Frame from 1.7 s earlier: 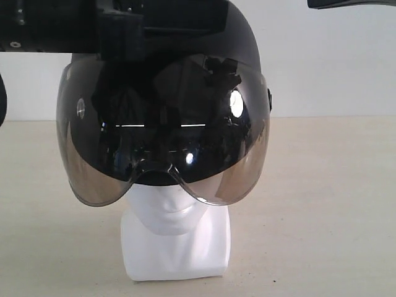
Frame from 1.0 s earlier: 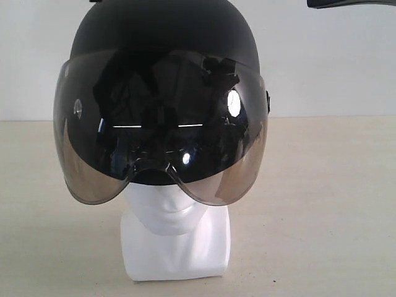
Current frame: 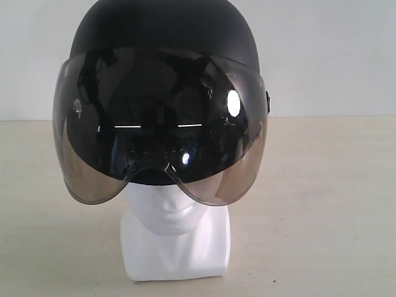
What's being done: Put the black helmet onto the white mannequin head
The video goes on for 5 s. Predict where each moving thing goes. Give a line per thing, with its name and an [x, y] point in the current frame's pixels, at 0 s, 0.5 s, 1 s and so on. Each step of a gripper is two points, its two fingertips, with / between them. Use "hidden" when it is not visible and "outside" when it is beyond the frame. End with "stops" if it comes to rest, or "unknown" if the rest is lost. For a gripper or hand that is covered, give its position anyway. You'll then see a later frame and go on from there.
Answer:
black helmet with tinted visor: [161, 101] [161, 101] [161, 101] [162, 103] [163, 108] [163, 111] stops
right gripper: outside outside outside [115, 60]/[105, 54] [117, 85]/[106, 77] [119, 99]/[107, 92] [120, 100]/[107, 93] outside outside outside outside

